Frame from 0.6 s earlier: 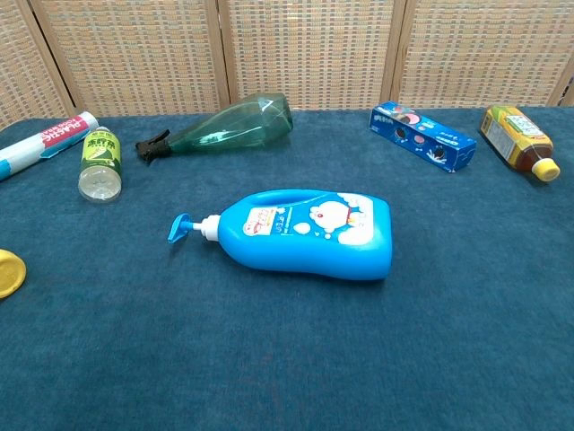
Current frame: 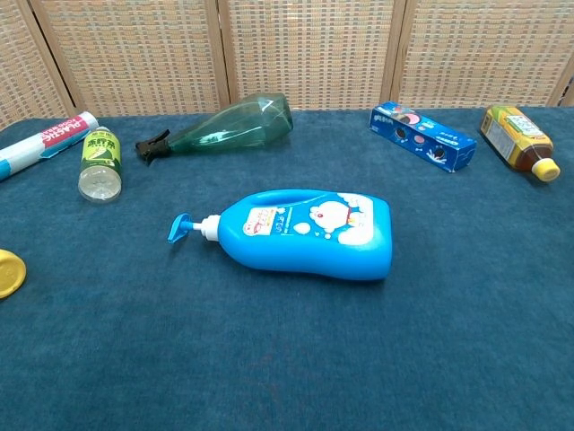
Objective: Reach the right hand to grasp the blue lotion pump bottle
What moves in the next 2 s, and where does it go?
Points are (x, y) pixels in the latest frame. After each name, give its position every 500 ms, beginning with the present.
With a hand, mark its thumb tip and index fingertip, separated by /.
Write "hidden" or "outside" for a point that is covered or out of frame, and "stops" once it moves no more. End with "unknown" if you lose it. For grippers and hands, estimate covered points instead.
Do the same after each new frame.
right robot hand: outside outside (545, 150)/(499, 107) (419, 233)/(364, 202) (371, 259)/(324, 227)

